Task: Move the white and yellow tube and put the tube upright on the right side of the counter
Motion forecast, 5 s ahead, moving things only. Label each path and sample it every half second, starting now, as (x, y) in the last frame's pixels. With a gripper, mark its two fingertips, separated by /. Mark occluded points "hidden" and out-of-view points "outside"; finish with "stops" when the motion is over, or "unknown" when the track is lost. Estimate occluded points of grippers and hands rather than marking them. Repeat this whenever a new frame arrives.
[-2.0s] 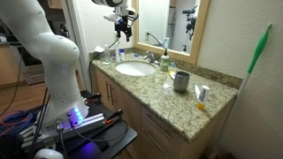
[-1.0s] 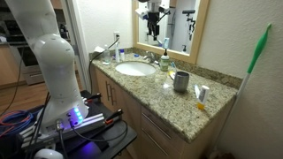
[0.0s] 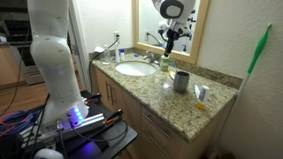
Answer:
white tube with yellow cap: (177, 78) (177, 78) (177, 78) (177, 78) (177, 78) (177, 78) (177, 78) (177, 78) (177, 78) (178, 77) (182, 67)
gripper: (166, 57)/(166, 50) (163, 61)/(168, 56) (165, 66)/(171, 62) (166, 67)/(174, 64) (167, 69)/(176, 67) (168, 73)/(177, 72) (168, 75)/(177, 74) (168, 76)/(177, 75) (170, 76)/(175, 76) (171, 76)/(175, 75) (174, 68)/(178, 67)

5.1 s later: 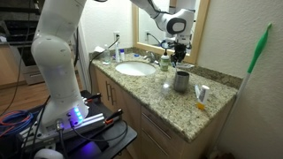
white tube with yellow cap: (183, 66) (177, 56) (173, 49) (177, 41) (182, 32) (181, 49) (180, 66) (185, 74) (190, 80) stops
gripper: (174, 67)/(178, 66) (170, 61)/(172, 59) (162, 59)/(164, 58) (174, 49)/(176, 48) (178, 48)/(183, 46) (176, 63)/(182, 60) (174, 80)/(181, 78) (179, 88)/(186, 86) (184, 94)/(191, 92) (186, 94)/(192, 92) (187, 93)/(191, 92)

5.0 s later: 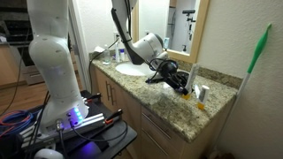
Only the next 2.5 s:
white tube with yellow cap: (191, 81) (192, 85) (194, 88) (194, 91) stops
gripper: (187, 93)/(191, 92) (189, 101)/(192, 99) (191, 100)/(194, 97) (191, 103)/(194, 99) (188, 103)/(192, 98) (181, 103)/(185, 97)

